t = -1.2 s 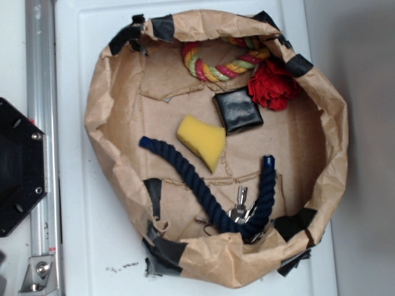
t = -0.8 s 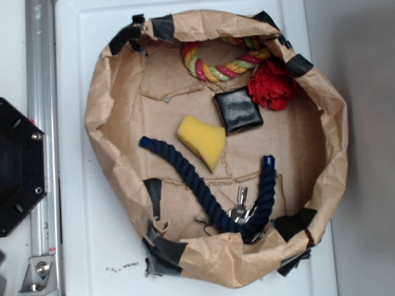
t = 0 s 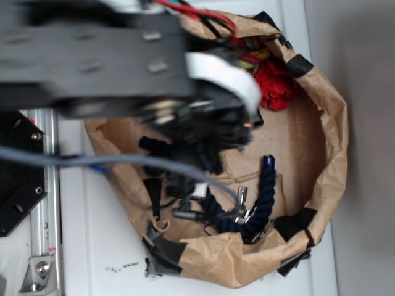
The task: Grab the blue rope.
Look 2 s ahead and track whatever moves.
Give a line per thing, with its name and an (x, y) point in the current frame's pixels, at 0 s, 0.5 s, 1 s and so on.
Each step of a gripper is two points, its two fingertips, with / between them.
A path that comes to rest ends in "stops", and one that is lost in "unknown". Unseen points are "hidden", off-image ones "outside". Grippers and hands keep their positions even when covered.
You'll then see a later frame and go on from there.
dark blue rope: (214, 196) (213, 196) (212, 195) (212, 195) (226, 176)
black robot gripper: (217, 169)/(178, 185) (240, 181)/(200, 204) (233, 191)/(192, 219) (226, 200)/(199, 222) (233, 183)/(219, 195)

